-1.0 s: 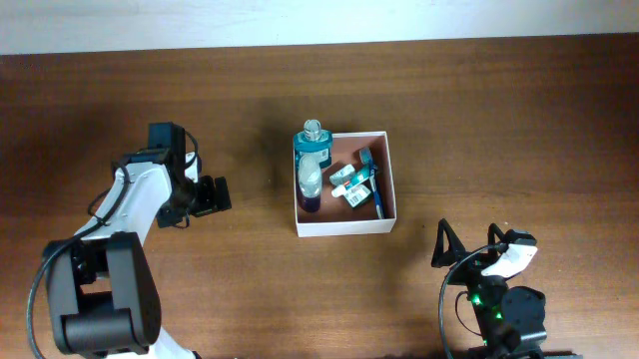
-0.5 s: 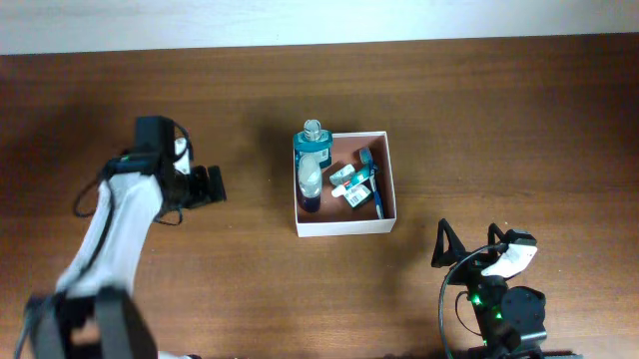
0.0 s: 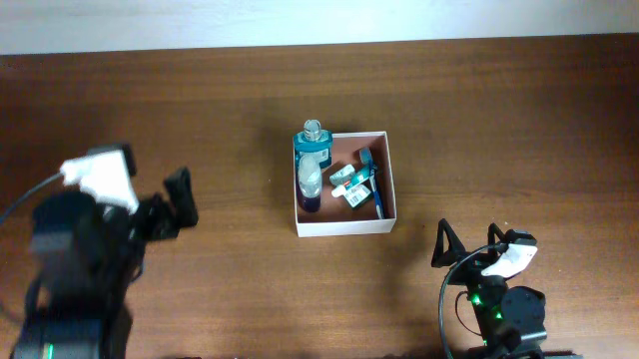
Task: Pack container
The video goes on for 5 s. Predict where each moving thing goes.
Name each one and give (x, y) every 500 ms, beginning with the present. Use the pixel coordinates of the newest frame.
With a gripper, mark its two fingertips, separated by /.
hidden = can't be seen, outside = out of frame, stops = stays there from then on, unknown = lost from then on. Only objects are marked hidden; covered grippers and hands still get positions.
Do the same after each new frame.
robot's left gripper: (119, 185)/(181, 174) (103, 215)/(172, 205) (100, 261)/(171, 250) (144, 282)/(201, 271) (149, 255)/(203, 245) (158, 228)/(211, 225) (153, 233)/(205, 225) stops

